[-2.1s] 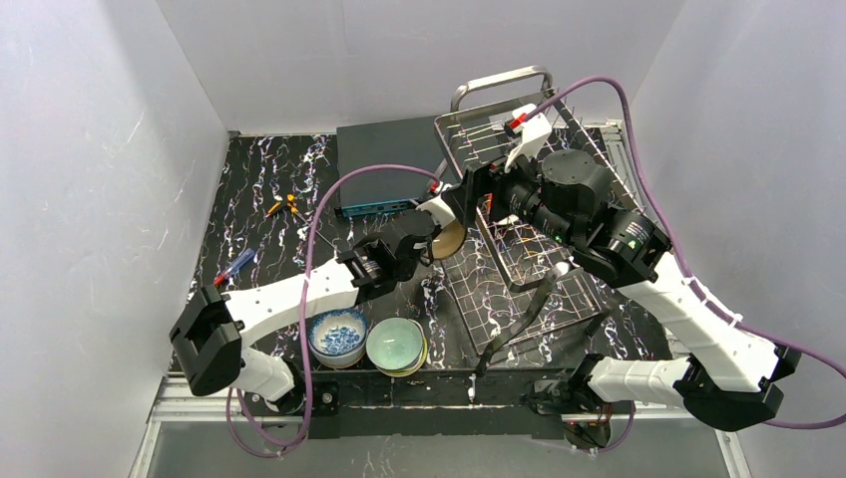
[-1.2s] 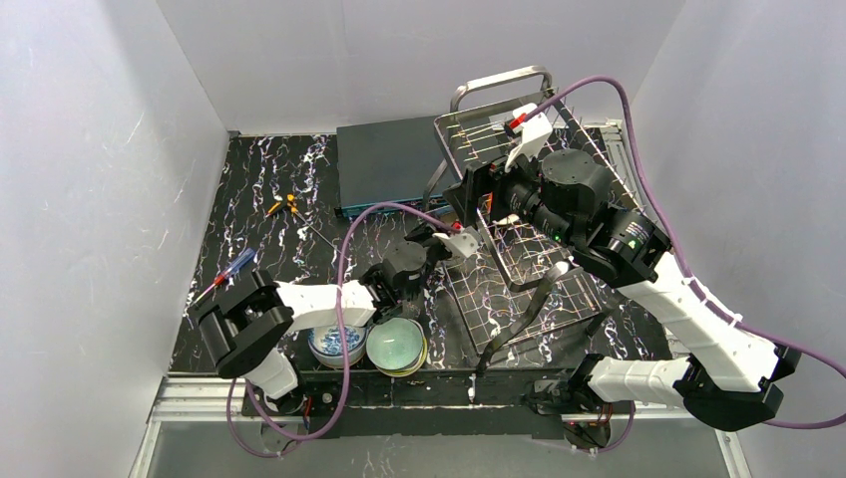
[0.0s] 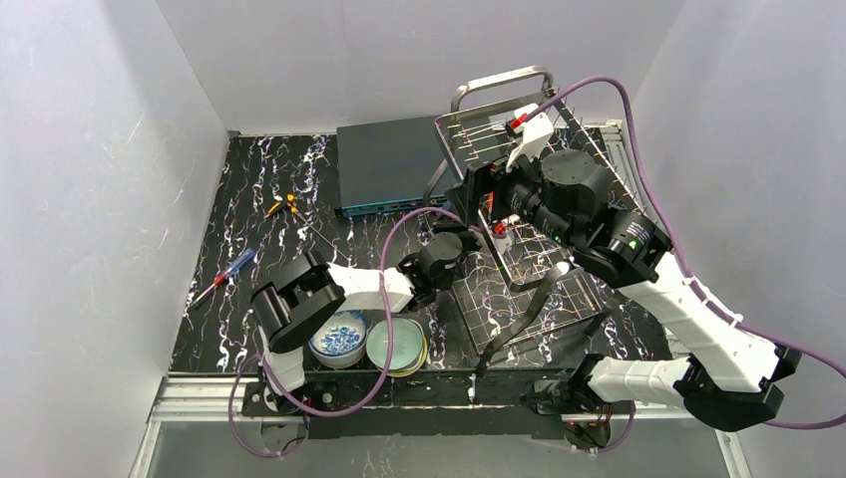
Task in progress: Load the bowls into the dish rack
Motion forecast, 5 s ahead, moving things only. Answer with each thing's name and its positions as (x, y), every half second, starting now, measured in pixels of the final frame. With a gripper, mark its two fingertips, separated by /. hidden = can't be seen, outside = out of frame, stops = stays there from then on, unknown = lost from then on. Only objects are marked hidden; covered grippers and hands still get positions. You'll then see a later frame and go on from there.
right gripper: (446, 195)/(467, 224) (448, 195)/(470, 225) (450, 195)/(473, 226) (452, 195)/(474, 227) (452, 195)/(475, 227) (454, 195)/(475, 227) (456, 195)/(478, 227) (458, 194)/(483, 227) (464, 190)/(490, 227) stops

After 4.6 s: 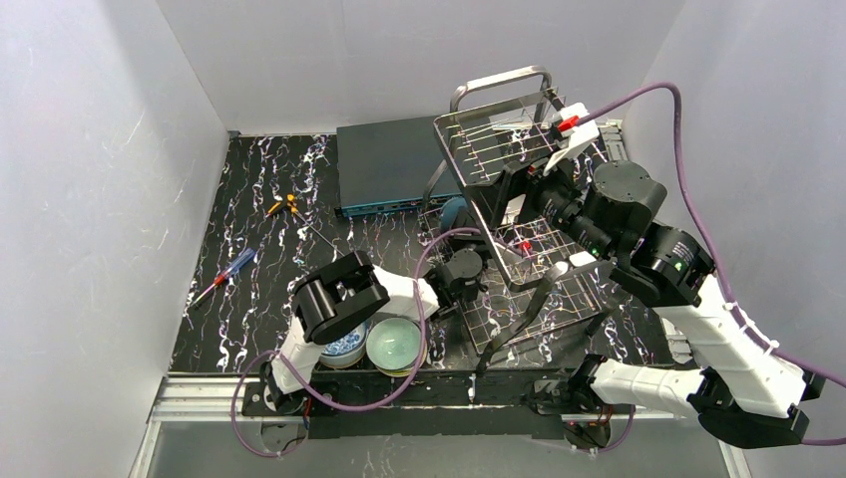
dark blue bowl with tan interior: (459, 214) (463, 220) (463, 222) (463, 224) (464, 225) stops
left gripper: (452, 226)/(460, 227) (456, 234)/(465, 234) (449, 227)/(474, 227) (440, 220)/(471, 228) (421, 222)/(459, 239) (392, 232)/(443, 258) (371, 233)/(415, 245) (345, 240)/(379, 238) (320, 271)/(343, 246) (330, 327)/(360, 300) (336, 330)/(361, 305)
right gripper: (468, 189)/(494, 228) (468, 189)/(494, 228) (468, 189)/(494, 228) (466, 189)/(493, 228) (461, 191)/(489, 228) (457, 191)/(485, 228) (452, 193)/(480, 228) (447, 196)/(474, 230) stops

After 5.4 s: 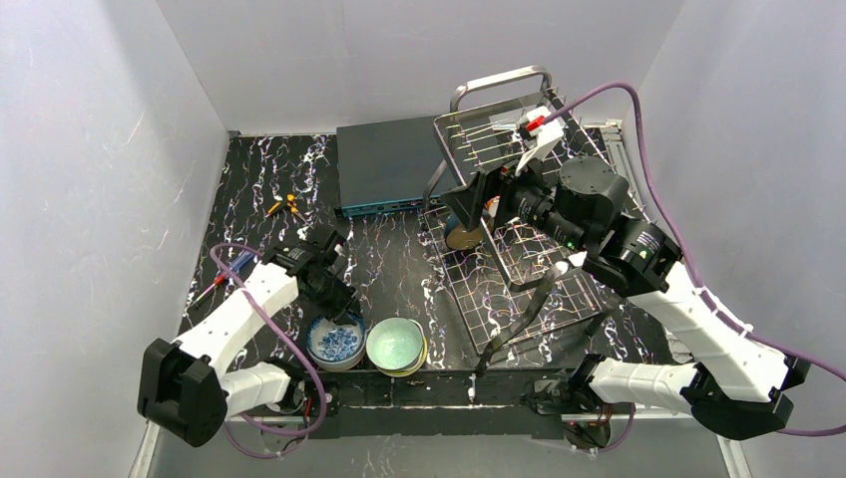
blue and white patterned bowl: (336, 339) (336, 338) (339, 321) (344, 302) (348, 269) (357, 235) (358, 222) (353, 224) stops
left gripper: (345, 322)/(354, 314) (348, 320)/(356, 313) (345, 305)/(353, 298) (344, 291)/(351, 285) (342, 267)/(348, 260) (348, 238)/(354, 230) (349, 223)/(355, 215) stops
right gripper: (442, 198)/(471, 231) (442, 198)/(471, 231) (441, 198)/(470, 231) (440, 198)/(469, 231) (429, 199)/(461, 232) (403, 207)/(439, 233) (377, 219)/(412, 236) (363, 233)/(394, 248) (357, 241)/(384, 257) stops

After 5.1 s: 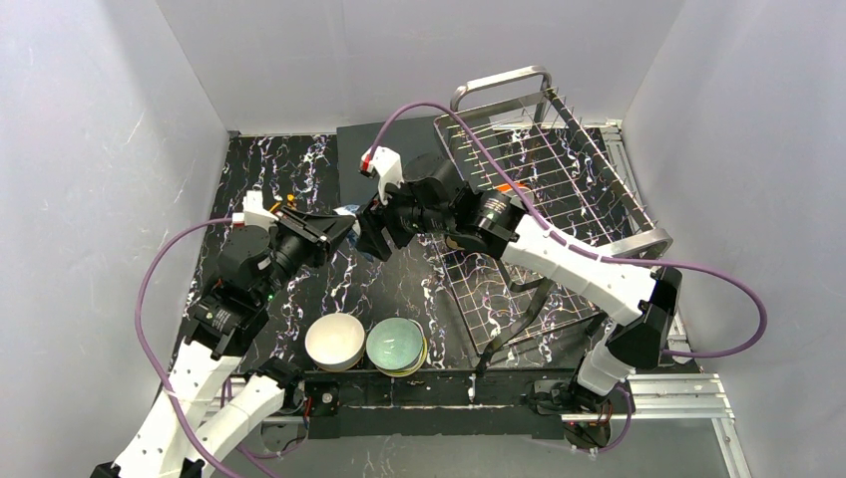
blue and white patterned bowl: (357, 230) (369, 246) (376, 262) (378, 277) (377, 284) (376, 282) (374, 280) (399, 277) (433, 274) (461, 267) (476, 258)
left gripper: (348, 228)/(354, 218) (340, 263)/(358, 237) (335, 297)/(361, 269) (339, 320)/(366, 290) (344, 311)/(366, 287) (348, 293)/(365, 277) (353, 275)/(363, 267) (380, 270)/(387, 263) (414, 270)/(420, 262) (443, 264)/(449, 257) (460, 259)/(467, 254)
right gripper: (358, 246)/(385, 259) (370, 260)/(395, 272) (381, 272)/(406, 283) (394, 289)/(423, 294) (397, 293)/(429, 296) (393, 286)/(427, 293) (388, 279)/(426, 289) (402, 246)/(419, 272) (421, 205)/(410, 251) (426, 193)/(408, 244) (428, 193)/(410, 243)

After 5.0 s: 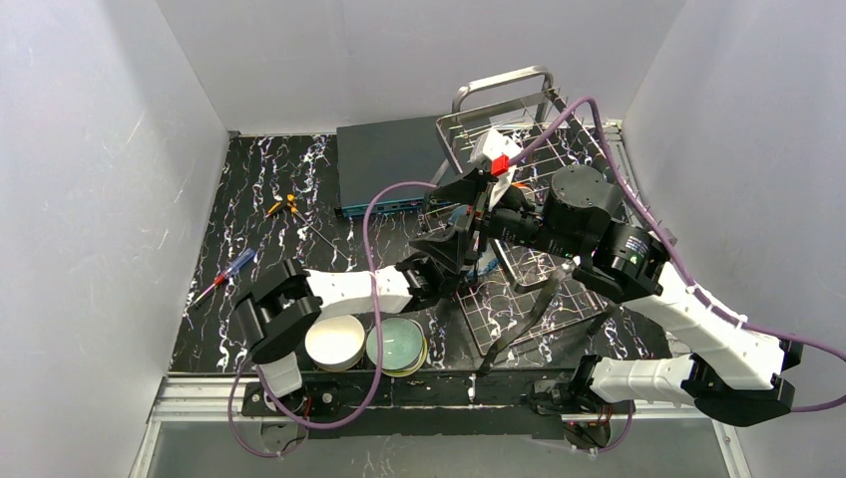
blue and white patterned bowl: (477, 257) (482, 254) (481, 254) (478, 257) (474, 260) (471, 263) (467, 266) (472, 257) (473, 245) (475, 240) (479, 240)
right gripper: (428, 193)/(410, 243) (431, 198)/(430, 243) (430, 208)/(460, 244) (432, 206)/(458, 236) (435, 204)/(456, 228) (438, 201)/(453, 220) (441, 199)/(451, 212) stops

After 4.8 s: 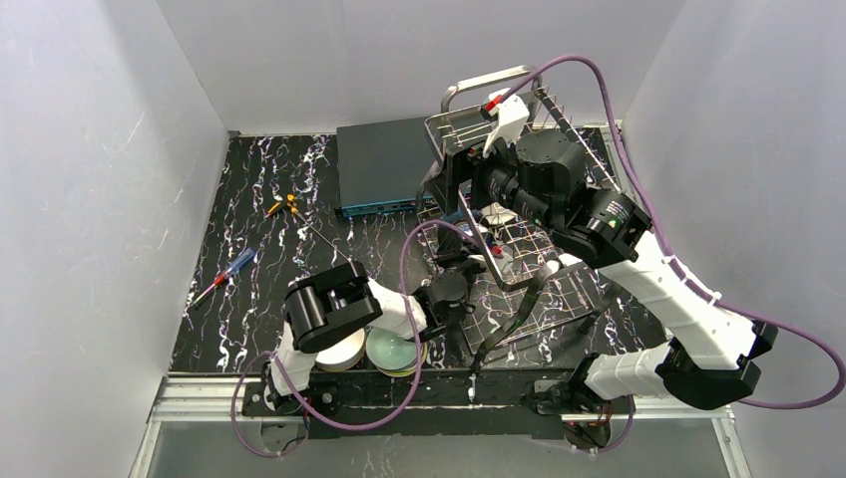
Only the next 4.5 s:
blue and white patterned bowl: (477, 240) (482, 240) (490, 240) (502, 234) (511, 227) stops
left gripper: (461, 246)/(469, 247) (467, 246)/(474, 247) (474, 247)/(482, 247) (488, 245)/(496, 246) (501, 241)/(509, 243) (505, 237)/(513, 240) (506, 235)/(514, 239) (505, 234)/(516, 241) (499, 232)/(519, 244) (486, 232)/(513, 242)

